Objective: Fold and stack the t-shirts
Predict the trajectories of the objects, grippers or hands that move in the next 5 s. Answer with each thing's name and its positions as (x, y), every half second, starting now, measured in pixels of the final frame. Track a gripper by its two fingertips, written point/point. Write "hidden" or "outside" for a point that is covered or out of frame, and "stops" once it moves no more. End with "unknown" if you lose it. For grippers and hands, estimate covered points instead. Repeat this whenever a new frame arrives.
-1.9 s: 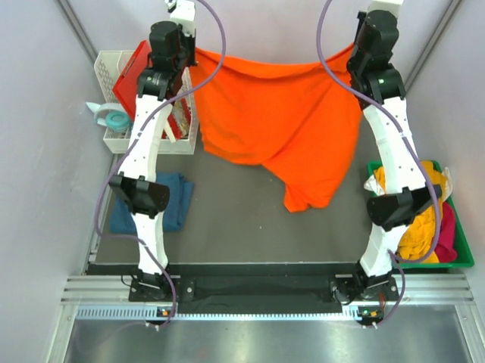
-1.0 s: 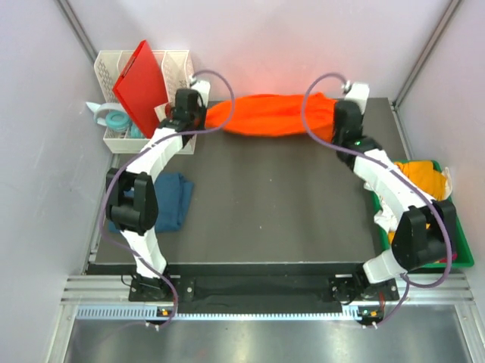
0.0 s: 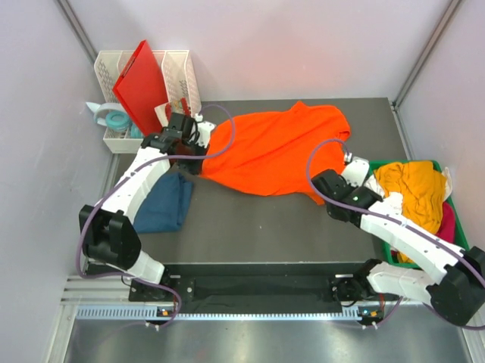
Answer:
orange t-shirt: (279, 151) (278, 163) (279, 172) (279, 174) (279, 172) (279, 168) (279, 165) stops
robot's left gripper: (201, 172)/(201, 172) (193, 196)/(193, 196) (193, 209)/(193, 209) (193, 212)/(193, 212) (197, 198)/(197, 198) (197, 189)/(197, 189) (197, 186)/(197, 186) (198, 178)/(198, 178) (198, 174)/(198, 174) (199, 171)/(199, 171) (186, 163)/(208, 167)
robot's right gripper: (341, 197)/(341, 197) (350, 215)/(350, 215) (357, 231)/(357, 231) (356, 230)/(356, 230) (351, 215)/(351, 215) (353, 193)/(353, 193) (359, 181)/(359, 181) (357, 171)/(357, 171) (353, 165)/(353, 165) (350, 170)/(350, 170) (338, 161)/(361, 168)

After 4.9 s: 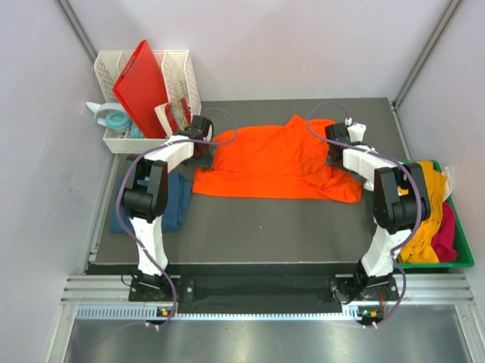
robot's left gripper: (188, 164)/(206, 168) (193, 152)/(217, 157) (209, 178)/(230, 184) (209, 181)/(230, 186) stops
robot's right gripper: (339, 164)/(358, 170) (320, 154)/(346, 162) (314, 181)/(328, 186) (311, 178)/(322, 183) (318, 175)/(330, 181) (322, 183)/(324, 184) (318, 162)/(318, 162) (308, 156)/(308, 156) (292, 154)/(314, 158) (327, 143)/(327, 143) (337, 168)/(337, 168)

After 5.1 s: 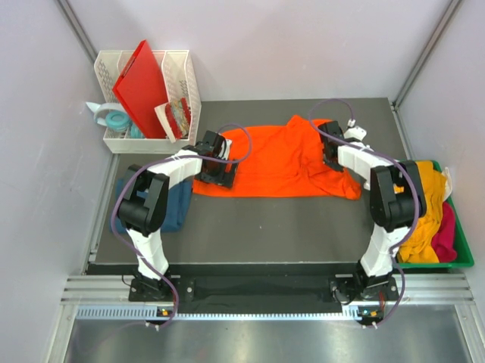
orange t-shirt: (279, 161) (277, 160) (276, 159) (276, 159) (276, 159) (276, 159) (277, 160) (280, 169) (283, 178) (285, 184) (285, 184)
robot's left gripper: (210, 182)/(231, 187) (210, 182)/(231, 187) (210, 181)/(232, 186) (196, 162)/(219, 166) (189, 175)/(212, 178) (204, 172)/(221, 175) (211, 184)/(220, 185) (207, 207)/(216, 208) (201, 219)/(211, 221) (202, 190)/(214, 194) (204, 195)/(213, 197)
robot's right gripper: (337, 166)/(337, 166) (326, 158)/(326, 158) (312, 147)/(323, 152) (331, 140)/(345, 147) (320, 181)/(331, 184) (322, 178)/(330, 180) (323, 181)/(329, 184) (328, 206)/(335, 209) (333, 224)/(341, 228) (327, 189)/(339, 194) (327, 197)/(339, 202)

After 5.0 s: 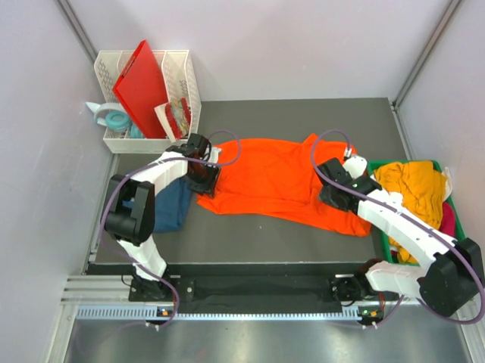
orange t-shirt: (285, 184) (285, 184) (286, 182) (286, 181) (286, 181) (286, 181) (285, 182) (282, 187) (277, 202) (274, 207) (273, 206)
robot's left gripper: (204, 194)/(213, 197) (209, 195)/(209, 195) (213, 172)/(213, 172) (213, 164)/(220, 165) (204, 156)/(219, 158) (199, 181)/(213, 184) (207, 185)/(207, 185) (201, 204)/(201, 204) (190, 226)/(190, 226) (194, 197)/(200, 201) (211, 163)/(219, 165)
robot's right gripper: (327, 197)/(339, 202) (326, 197)/(338, 202) (327, 204)/(338, 209) (325, 206)/(336, 210) (320, 206)/(331, 210) (319, 205)/(330, 209) (316, 205)/(325, 207) (316, 208)/(324, 211) (312, 225)/(322, 228) (312, 210)/(327, 213) (316, 148)/(328, 151)

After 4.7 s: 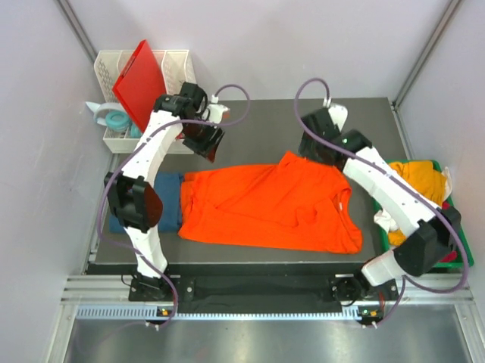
robot's left gripper: (202, 155)/(213, 162) (211, 170)/(218, 172) (210, 173)/(217, 175) (210, 175)/(217, 177) (211, 175)/(217, 177) (211, 175)/(217, 177) (213, 178)/(219, 180) (213, 182)/(219, 184) stops
robot's right gripper: (305, 153)/(321, 157) (317, 151)/(327, 154) (307, 149)/(317, 151) (309, 161)/(309, 161) (314, 153)/(314, 153) (310, 202)/(310, 202) (293, 175)/(305, 178) (294, 194)/(304, 195) (307, 206)/(307, 206) (304, 220)/(315, 222) (305, 188)/(315, 190)

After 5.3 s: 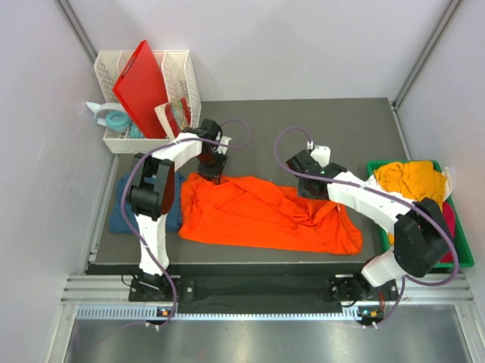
folded blue t-shirt: (150, 202) (150, 202) (150, 202) (150, 202) (150, 202) (153, 199) (160, 205) (160, 205) (159, 205) (158, 206) (142, 209)
robot's left gripper: (213, 182)/(219, 184) (213, 183)/(219, 184) (194, 171)/(206, 173) (183, 176)/(195, 176) (190, 184)/(190, 184) (193, 179)/(193, 179) (196, 203)/(199, 203) (186, 180)/(195, 181) (167, 194)/(167, 194) (159, 200)/(159, 200) (138, 206)/(138, 206)
robot's right gripper: (307, 192)/(317, 193) (312, 202)/(312, 202) (317, 190)/(317, 190) (326, 197)/(326, 197) (328, 199)/(328, 199) (329, 207)/(329, 207) stops

